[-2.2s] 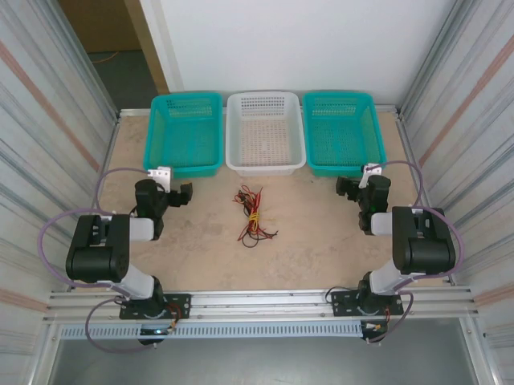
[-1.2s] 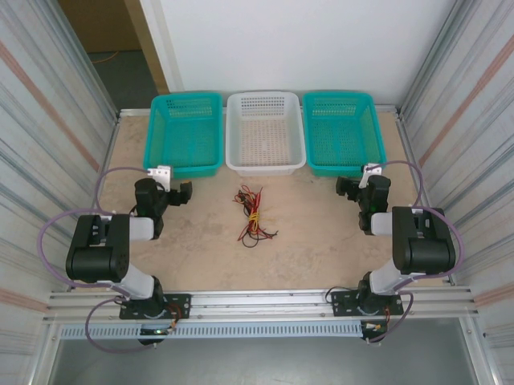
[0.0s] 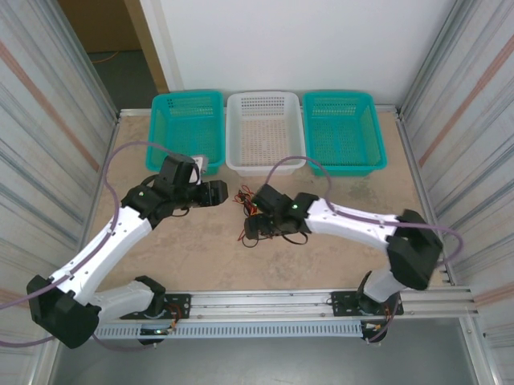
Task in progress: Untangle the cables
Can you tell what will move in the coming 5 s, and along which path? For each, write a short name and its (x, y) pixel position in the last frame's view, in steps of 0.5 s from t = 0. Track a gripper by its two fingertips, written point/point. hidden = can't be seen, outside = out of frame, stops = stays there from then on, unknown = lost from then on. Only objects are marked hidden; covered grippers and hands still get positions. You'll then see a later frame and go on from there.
yellow cable: (254, 217) hidden hidden hidden hidden hidden hidden hidden hidden (232, 188) (242, 184)
yellow cable: (251, 211) (251, 211) (251, 211) hidden hidden hidden hidden hidden hidden (227, 180) (238, 174)
red cable: (253, 212) (253, 212) (254, 215) (254, 221) (254, 221) (255, 221) (255, 216) (252, 209) (250, 209) (238, 188) (244, 175)
red cable: (254, 217) (254, 217) (254, 221) (255, 225) (255, 225) (256, 225) (256, 220) (255, 214) (253, 213) (237, 194) (242, 180)
black cable: (252, 219) (252, 219) (254, 222) (257, 227) (257, 227) (258, 227) (259, 223) (257, 218) (256, 218) (240, 197) (245, 184)
robot's left gripper: (208, 193)/(226, 191) (210, 200)/(228, 197) (212, 210)/(232, 205) (219, 205)/(240, 196) (210, 218)/(230, 207) (202, 224)/(218, 210) (222, 224)/(241, 211) (229, 213)/(244, 197) (237, 205)/(242, 200) (224, 178)/(225, 176) (246, 157)/(247, 156)
robot's right gripper: (252, 230)/(279, 225) (245, 223)/(265, 220) (250, 221)/(258, 220) (252, 205)/(259, 203) (245, 235)/(263, 229) (253, 234)/(264, 231) (256, 227)/(260, 225) (250, 222)/(253, 220) (248, 225)/(251, 223) (249, 196)/(278, 184) (262, 176)/(281, 173)

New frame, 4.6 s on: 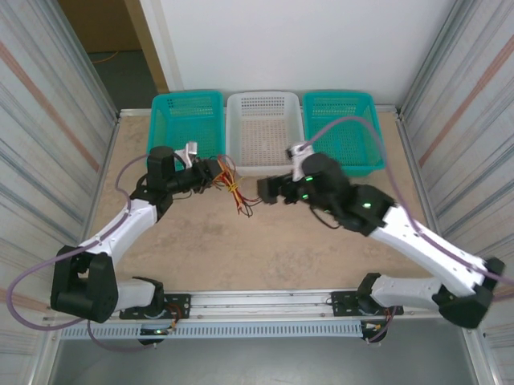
yellow cable: (232, 188) (245, 183) (249, 183) (248, 186) (247, 188) (246, 190) (246, 191) (253, 190) (262, 188) (260, 159) (253, 142)
yellow cable: (227, 180) (240, 172) (245, 170) (245, 173) (245, 176) (244, 177) (243, 178) (251, 174) (260, 168) (256, 136) (243, 120)
red cable: (234, 182) (246, 173) (251, 171) (251, 173) (251, 176) (251, 177) (251, 177) (258, 174) (267, 168) (267, 140) (259, 126)
red cable: (232, 188) (244, 178) (249, 175) (248, 178) (248, 180) (247, 181) (247, 182) (254, 178) (263, 173) (261, 141) (250, 126)
black cable: (234, 190) (248, 182) (252, 180) (252, 183) (251, 185) (250, 186) (250, 187) (256, 182) (265, 176) (262, 145) (254, 130)
robot's left gripper: (226, 171)/(227, 169) (246, 157)/(247, 156) (247, 160)/(247, 159) (247, 161)/(248, 161) (247, 164)/(248, 164) (246, 166)/(247, 166) (246, 166)/(247, 166) (248, 167)/(249, 166) (263, 161)/(263, 161) (262, 121)/(261, 121) (241, 100)/(242, 100)
robot's right gripper: (261, 181)/(291, 173) (259, 179)/(275, 176) (264, 172)/(270, 171) (266, 176)/(275, 174) (260, 183)/(271, 179) (267, 175)/(286, 169) (258, 186)/(266, 183) (264, 182)/(265, 182) (273, 163)/(274, 163) (268, 164)/(268, 164) (259, 172)/(259, 172)

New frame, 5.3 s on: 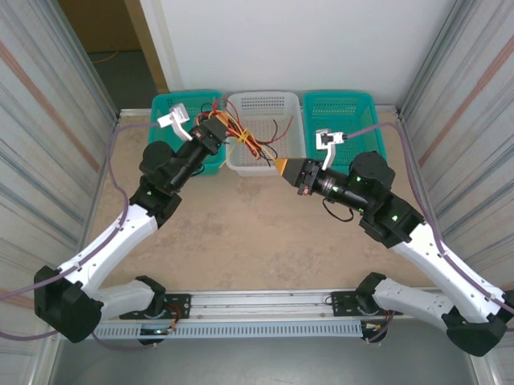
yellow cable: (245, 144) (255, 151) (259, 158) (255, 150) (264, 150) (329, 138) (395, 126) (367, 115) (326, 136) (292, 150) (281, 153)
yellow cable: (229, 125) (236, 144) (249, 143) (237, 126) (220, 128) (209, 148) (198, 168) (227, 192) (260, 213) (257, 209) (254, 207)
red cable: (247, 130) (251, 148) (258, 148) (246, 129) (225, 129) (211, 146) (198, 164) (227, 188) (268, 207) (272, 204) (272, 204)
red cable: (237, 132) (243, 150) (252, 152) (242, 135) (222, 134) (209, 152) (196, 170) (224, 196) (256, 218) stops
black cable: (245, 136) (251, 156) (260, 156) (250, 138) (233, 137) (220, 154) (206, 171) (229, 197) (258, 219) (254, 218) (254, 218)
robot's left gripper: (223, 116)/(225, 115) (232, 136)/(234, 136) (249, 139)/(249, 140) (235, 115)/(236, 116) (219, 123)/(221, 123) (204, 141)/(206, 141) (185, 161)/(187, 159) (233, 186)/(236, 185) (244, 193)/(270, 198) (237, 159)/(258, 183) (255, 162)/(265, 183)
robot's right gripper: (278, 162)/(278, 162) (298, 120)/(298, 120) (289, 127)/(289, 127) (264, 170)/(264, 170) (291, 155)/(292, 155) (345, 118)/(345, 118) (427, 111)/(427, 111) (420, 98)/(420, 98) (361, 115)/(362, 115) (294, 145)/(294, 145) (277, 144)/(278, 144)

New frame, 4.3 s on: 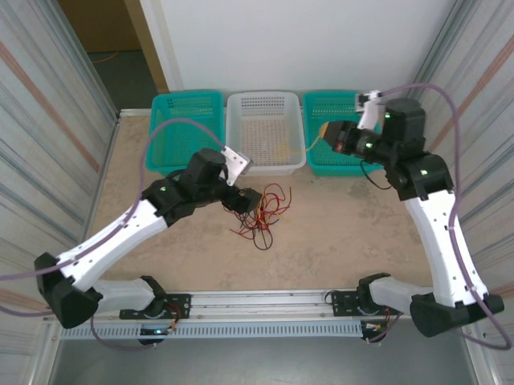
yellow cable: (296, 148) (285, 152) (274, 155) (263, 159) (220, 119) (206, 134) (192, 149) (187, 142) (183, 131) stops
yellow cable: (258, 209) (255, 208) (253, 207) (251, 205) (244, 199) (247, 200) (250, 202) (251, 202) (252, 203) (252, 205) (254, 210)
robot's left gripper: (234, 175)/(258, 194) (245, 155)/(259, 177) (260, 170)/(266, 184) (262, 179)/(262, 180) (231, 151)/(231, 151) (173, 108)/(174, 107) (184, 123)/(209, 120) (210, 152)/(232, 155) (226, 197)/(236, 198) (228, 205)/(234, 205) (232, 212)/(244, 214)
robot's right gripper: (323, 129)/(323, 129) (282, 147)/(283, 147) (273, 142)/(273, 142) (275, 136)/(275, 136) (297, 135)/(317, 142) (284, 178)/(305, 183) (274, 193)/(296, 196) (272, 208)/(294, 210) (267, 210)/(277, 210) (264, 207)/(268, 207) (261, 203)/(262, 203)

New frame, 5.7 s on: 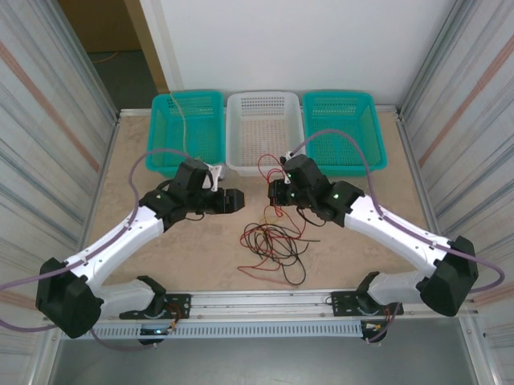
yellow cable: (266, 223) (265, 221) (261, 215) (257, 208) (255, 205) (255, 205) (251, 194) (244, 180) (243, 187) (248, 192) (250, 193)
red cable: (273, 181) (267, 185) (260, 174) (254, 163) (254, 159) (255, 160) (246, 155) (236, 153) (243, 153) (245, 151) (250, 155)
red cable: (269, 248) (269, 250) (269, 249) (270, 247) (269, 245) (269, 245) (268, 238) (266, 230) stops
black cable: (277, 248) (277, 248) (276, 246) (276, 244) (274, 241) (274, 241) (269, 231) (263, 218) (260, 222) stops
robot's left gripper: (233, 202)/(245, 201) (229, 184)/(239, 178) (243, 174)/(246, 172) (245, 150)/(245, 150) (246, 142)/(246, 142) (249, 146)/(249, 146) (198, 122)/(199, 121) (196, 127)/(196, 127) (234, 130)/(234, 130) (235, 129)/(235, 129) (242, 134)/(242, 134)
robot's right gripper: (270, 189)/(271, 189) (264, 194)/(265, 194) (253, 194)/(253, 194) (288, 171)/(310, 176) (280, 165)/(294, 170) (264, 158)/(270, 160) (311, 172)/(312, 172) (303, 184)/(317, 189) (256, 188)/(274, 188) (265, 165)/(284, 163) (249, 152)/(265, 151)

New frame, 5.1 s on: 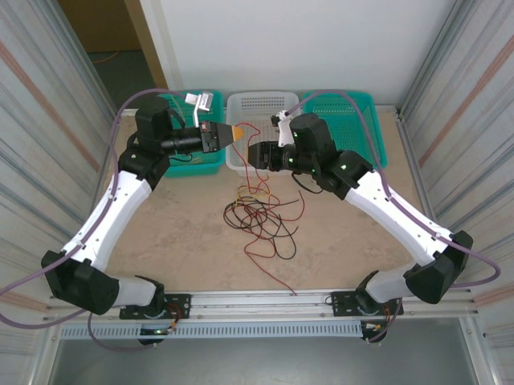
yellow cable: (250, 193) (250, 193) (250, 193) (249, 192) (246, 185) (245, 188) (247, 188) (263, 184) (278, 179) (278, 182) (279, 185)
red cable: (251, 156) (254, 156) (254, 154) (253, 149) (254, 133) (248, 133) (249, 131) (273, 119) (297, 107) (317, 97) (335, 90)
black cable: (260, 222) (260, 222) (260, 222) (260, 222) (260, 222) (261, 223) (261, 223) (270, 225) (279, 227) stops
robot's left gripper: (242, 134)/(243, 134) (240, 132)/(240, 132) (226, 135)/(227, 135) (225, 124)/(225, 124) (226, 98)/(226, 98) (231, 100)/(232, 100) (238, 102)/(239, 102) (239, 159)/(249, 155) (269, 176)/(279, 179) (277, 180)/(277, 180) (267, 197)/(274, 198)
robot's right gripper: (249, 152)/(262, 150) (256, 158)/(257, 158) (286, 146)/(287, 146) (282, 144)/(282, 143) (281, 132)/(282, 131) (258, 164)/(279, 156) (242, 156)/(242, 155) (274, 127)/(275, 127) (277, 126)/(277, 126) (291, 116)/(291, 116) (327, 91)/(327, 91)

